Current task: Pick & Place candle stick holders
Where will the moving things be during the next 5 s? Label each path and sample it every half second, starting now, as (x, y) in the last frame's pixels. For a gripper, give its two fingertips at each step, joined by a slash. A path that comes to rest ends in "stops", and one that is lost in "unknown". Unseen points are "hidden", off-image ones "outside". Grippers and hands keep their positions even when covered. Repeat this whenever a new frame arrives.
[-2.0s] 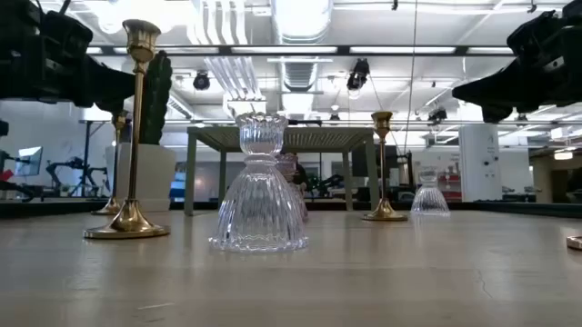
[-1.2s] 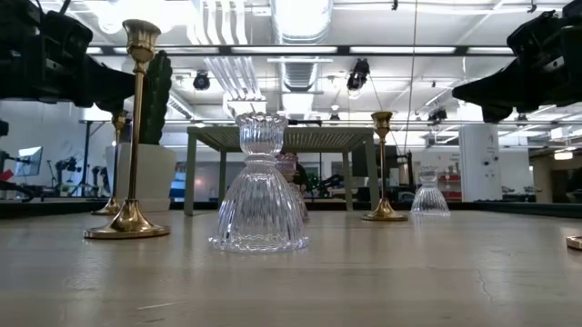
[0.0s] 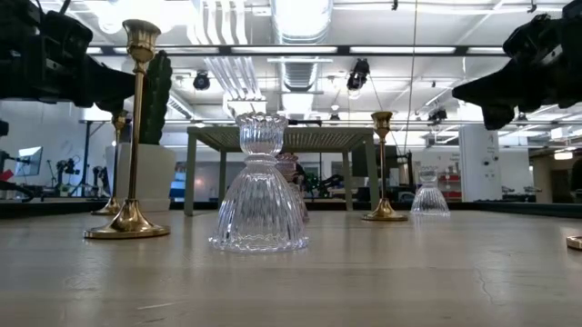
robot's right gripper: (453, 95)/(453, 95) (449, 85)/(449, 86) (463, 25)/(463, 25) outside outside outside (454, 42)/(454, 42) (451, 74)/(451, 74) (450, 101)/(450, 101) (425, 77)/(425, 77) (421, 56)/(421, 56)

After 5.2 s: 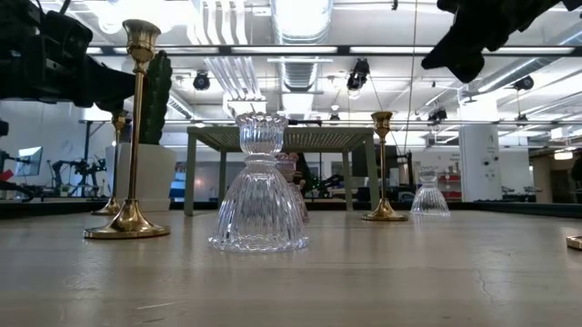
robot's left gripper: (150, 96)/(148, 95) (150, 96)/(148, 95) (150, 96)/(148, 95) (151, 89)/(149, 88) (156, 83)/(156, 83) (135, 95)/(135, 95) (106, 129)/(106, 129) (95, 152)/(102, 153) (101, 150)/(120, 151) (107, 145)/(127, 147) (112, 157)/(114, 157)
robot's right gripper: (424, 69)/(424, 69) (404, 30)/(404, 31) (399, 25)/(398, 25) (398, 23)/(398, 23) (397, 26)/(397, 27) (399, 36)/(399, 36) (396, 43)/(396, 43) stops

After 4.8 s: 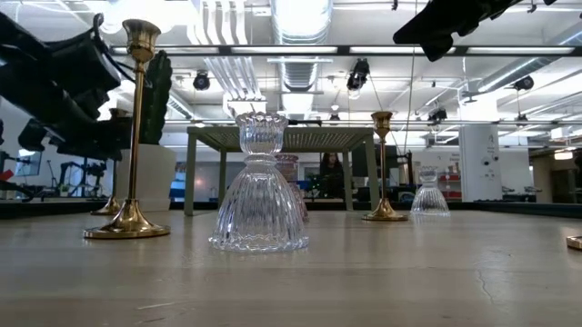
brass candlestick holder: (115, 163) (123, 153) (159, 64) (195, 48) (212, 58) (224, 75) (236, 91) (236, 95) stops
robot's left gripper: (106, 155)/(117, 155) (130, 144)/(132, 144) (165, 56)/(166, 55) (200, 34)/(201, 33) (230, 61)/(231, 61) (237, 88)/(238, 88) (238, 101)/(239, 101) (236, 107)/(237, 107) (233, 110)/(235, 109) (229, 117)/(233, 117) (227, 115)/(237, 114)

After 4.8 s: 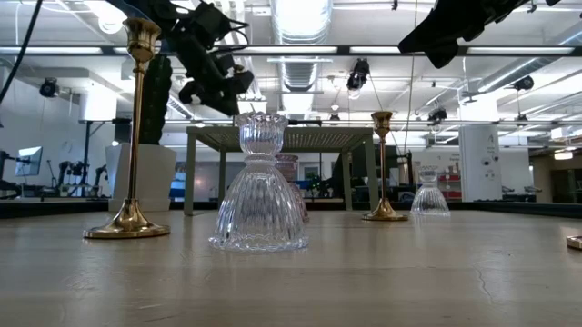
brass candlestick holder: (135, 130) (135, 130) (135, 130) (135, 130) (135, 130) (135, 130) (135, 130) (135, 130) (136, 130) (189, 74) (264, 14)
robot's left gripper: (229, 115)/(236, 115) (219, 111)/(233, 109) (207, 96)/(219, 90) (178, 52)/(186, 37) (145, 36)/(145, 11) (94, 75)/(81, 47) (114, 124)/(95, 94) (139, 103)/(115, 71) (149, 106)/(130, 83) (198, 40)/(197, 37) outside
robot's right gripper: (401, 50)/(401, 50) (401, 50)/(401, 50) (403, 54)/(403, 54) (404, 54)/(404, 55) (404, 54)/(404, 54) (404, 53)/(404, 53) (404, 52)/(404, 53) (401, 51)/(401, 52) (398, 50)/(398, 50) (397, 47)/(397, 47) (386, 18)/(386, 19)

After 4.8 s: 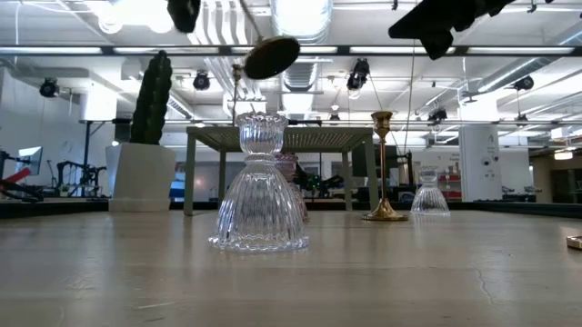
brass candlestick holder: (248, 11) (287, 18) (326, 25) (338, 24) (348, 15) (353, 11) (360, 16) (383, 9) (367, 37) (350, 65) (337, 88)
robot's left gripper: outside (299, 1)/outside outside outside outside outside outside (263, 1)/outside (220, 5)/outside outside outside
robot's right gripper: (390, 35)/(390, 35) outside outside/(352, 7) (350, 0)/(349, 10) outside/(341, 3) outside (352, 10)/(352, 11) outside (346, 35)/(346, 35) (333, 67)/(333, 67) (333, 90)/(333, 90)

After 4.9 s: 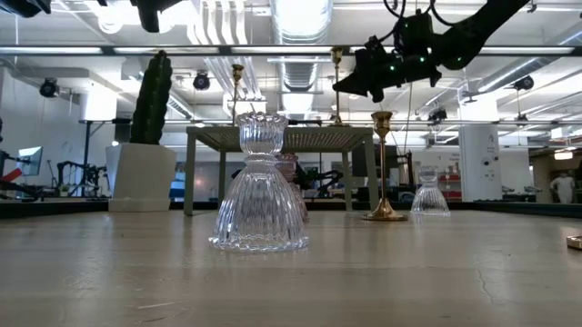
robot's right gripper: (333, 88)/(333, 88) (334, 94)/(334, 94) (330, 103)/(330, 103) (329, 103)/(330, 103) (330, 105)/(330, 106) (330, 109)/(332, 110) (331, 99)/(334, 103) (336, 99)/(343, 106) (372, 83)/(377, 91) (412, 65)/(410, 78) (462, 79)/(455, 98)

